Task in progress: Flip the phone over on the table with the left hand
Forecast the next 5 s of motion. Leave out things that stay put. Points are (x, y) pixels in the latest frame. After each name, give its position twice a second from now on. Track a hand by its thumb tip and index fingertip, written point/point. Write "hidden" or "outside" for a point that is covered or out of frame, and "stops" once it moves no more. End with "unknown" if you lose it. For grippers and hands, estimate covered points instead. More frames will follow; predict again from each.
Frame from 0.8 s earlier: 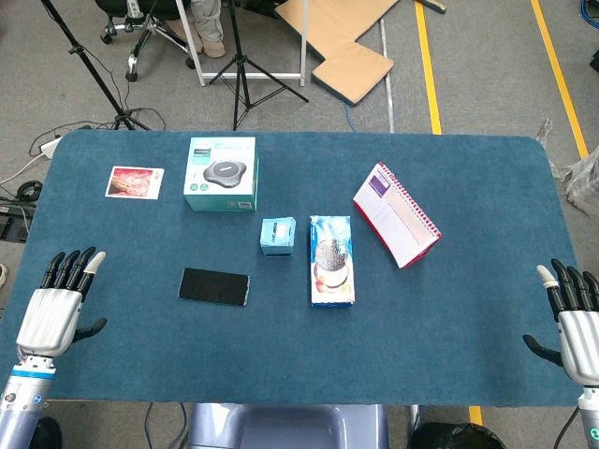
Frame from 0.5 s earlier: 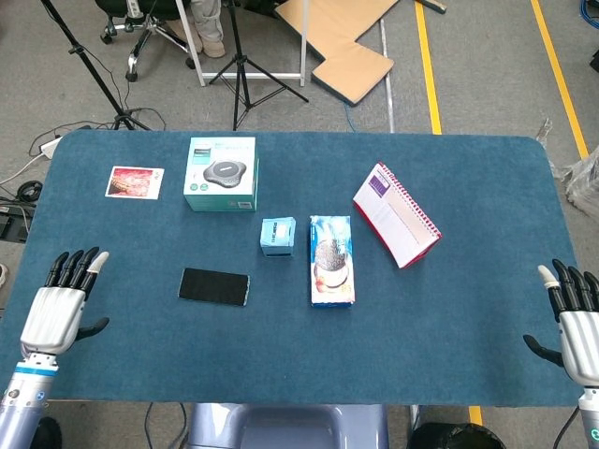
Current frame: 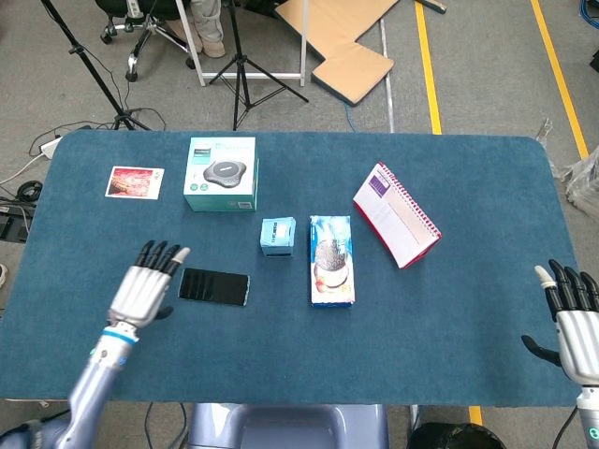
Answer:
smartphone in light blue case: (214, 286) (214, 286) (214, 286) (214, 286) (214, 287) (212, 282) (212, 275) (215, 282) (217, 291) (209, 294) (197, 301)
left robot hand: (171, 309)/(188, 250) (201, 310)/(219, 259) (220, 311)/(240, 265) (222, 309)/(243, 268) (222, 307)/(243, 271) (224, 301)/(240, 264) (226, 293)/(230, 251) (220, 291)/(219, 249) (216, 296)/(215, 256) (207, 299)/(206, 259) (181, 296)/(183, 258)

